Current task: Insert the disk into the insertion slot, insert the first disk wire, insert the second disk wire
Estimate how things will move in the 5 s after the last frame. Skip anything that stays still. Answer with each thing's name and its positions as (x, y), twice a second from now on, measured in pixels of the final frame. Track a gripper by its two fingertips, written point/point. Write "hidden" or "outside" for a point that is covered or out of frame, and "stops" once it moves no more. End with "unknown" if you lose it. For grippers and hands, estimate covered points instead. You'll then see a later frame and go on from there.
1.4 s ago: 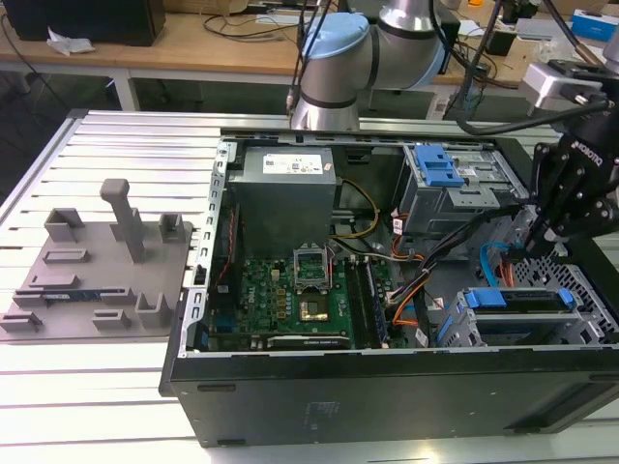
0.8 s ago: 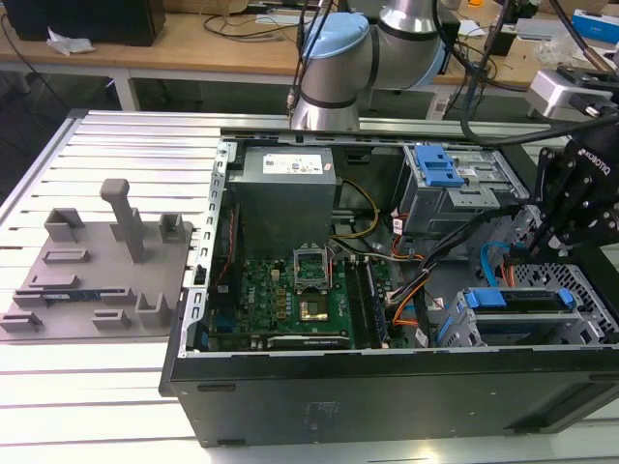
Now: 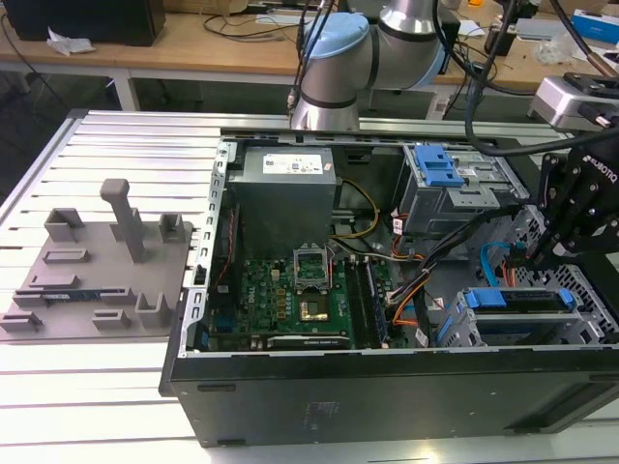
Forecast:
gripper: (543, 261)/(547, 266) (545, 264)/(548, 269) (550, 272)/(553, 277) stops

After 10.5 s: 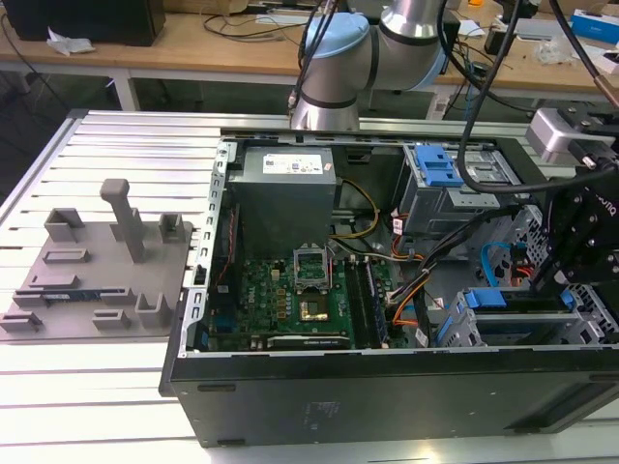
gripper: (547, 286)/(550, 292) (546, 287)/(549, 293) (547, 291)/(549, 297) (547, 285)/(553, 297) (564, 259)/(571, 270) (564, 258)/(571, 270) (564, 258)/(571, 270) (564, 258)/(571, 270) (555, 243)/(562, 253) (550, 236)/(558, 246) (546, 230)/(557, 243)

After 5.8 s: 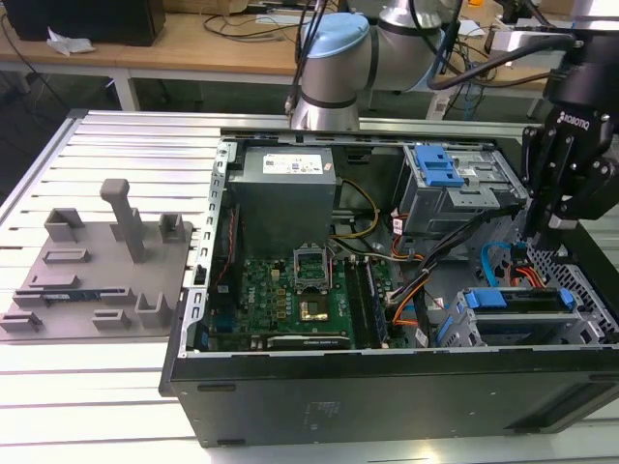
gripper: (533, 239)/(545, 251) (524, 245)/(536, 257) (521, 249)/(532, 260) (518, 249)/(529, 260) (516, 248)/(527, 259) (515, 249)/(526, 260) (519, 253)/(522, 256) (520, 256)/(523, 259) (526, 262)/(528, 266) (528, 265)/(530, 269) (525, 268)/(528, 272)

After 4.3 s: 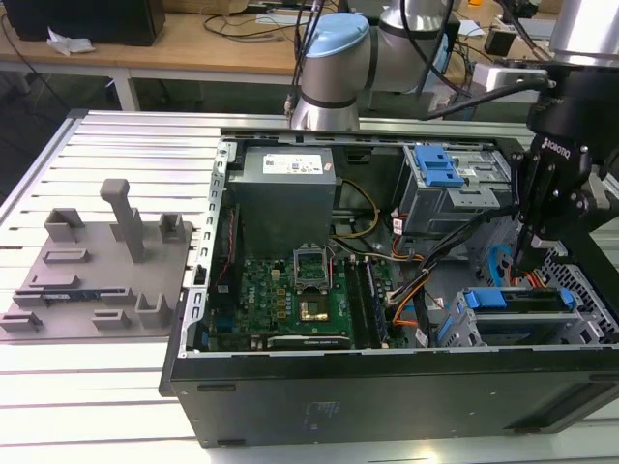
gripper: (527, 263)/(530, 266) (527, 268)/(530, 272) (524, 270)/(527, 274) (528, 275)/(530, 279) stops

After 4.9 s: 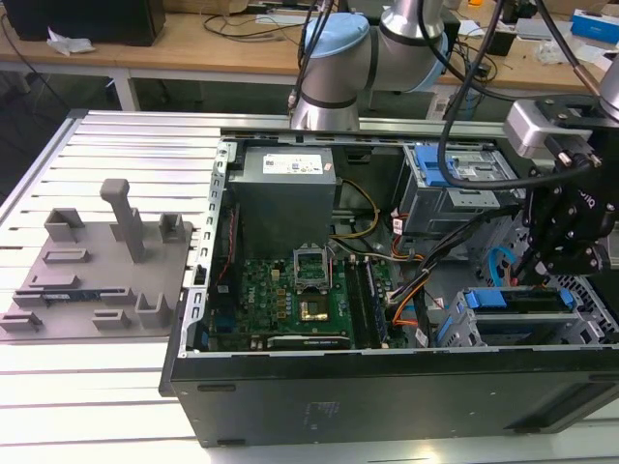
gripper: (528, 277)/(530, 282) (527, 277)/(530, 282) (529, 281)/(531, 286) (529, 283)/(532, 288) (529, 284)/(532, 289) (529, 286)/(532, 291) (528, 288)/(530, 293) (526, 290)/(529, 295) (528, 283)/(534, 294) (538, 269)/(544, 279) (542, 271)/(542, 272)

